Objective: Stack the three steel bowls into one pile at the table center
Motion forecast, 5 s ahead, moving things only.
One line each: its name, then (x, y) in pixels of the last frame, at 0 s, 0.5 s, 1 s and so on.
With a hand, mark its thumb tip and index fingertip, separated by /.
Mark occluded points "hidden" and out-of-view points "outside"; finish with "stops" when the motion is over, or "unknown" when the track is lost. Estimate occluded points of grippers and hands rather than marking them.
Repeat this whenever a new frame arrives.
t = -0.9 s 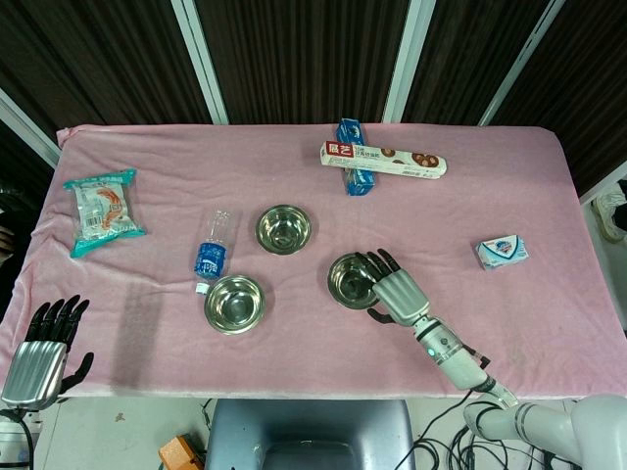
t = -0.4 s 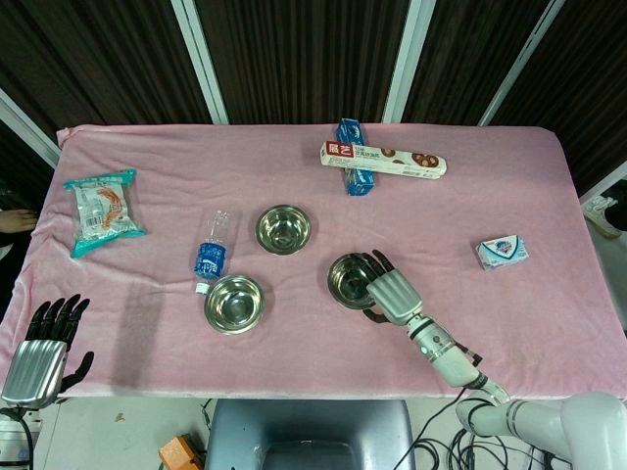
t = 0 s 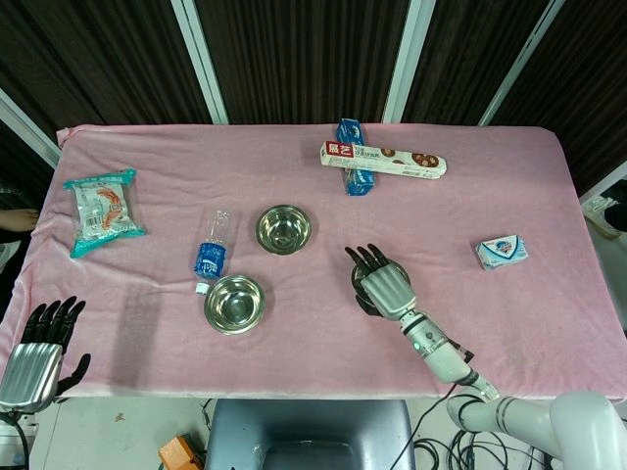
steel bowl: (381, 285) (359, 233) (299, 210) (290, 227) (293, 228) (287, 227) stops
steel bowl: (234, 305) (234, 305) (234, 305) (234, 305) (234, 305) (234, 305) (234, 305) (234, 305) (235, 304) (240, 295) (259, 255)
left robot hand: (87, 354)/(84, 302) (81, 355)/(75, 302) (67, 351)/(55, 296) (60, 346)/(46, 291) (64, 345)/(52, 290) (67, 345)/(56, 290) (87, 347)/(82, 293) (144, 347)/(153, 297) (215, 339)/(233, 301) (230, 318)/(237, 301) (239, 271)/(245, 259)
right robot hand: (357, 296)/(358, 271) (331, 248)/(333, 224) (266, 228)/(267, 207) (263, 241)/(261, 221) (265, 242)/(260, 222) (262, 242)/(251, 216) (297, 248)/(287, 210) (443, 294)/(437, 243) (547, 335)/(563, 281) (573, 337)/(597, 283) (586, 341)/(613, 287)

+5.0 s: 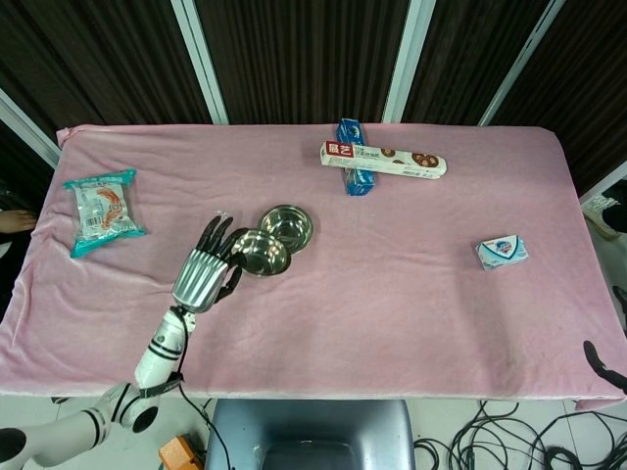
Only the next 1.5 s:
steel bowl: (261, 253) (267, 220) (284, 229) (285, 230)
left robot hand: (240, 268)/(246, 257) (253, 231)/(253, 215) (264, 250)/(273, 210) (205, 289)/(215, 243)
right robot hand: (587, 342)/(614, 287) (607, 341)/(625, 287) (616, 342)/(625, 289) (601, 347)/(624, 292)
human hand: (32, 210)/(38, 215) (32, 210)/(38, 215) (32, 210)/(38, 215) (20, 191)/(33, 202)

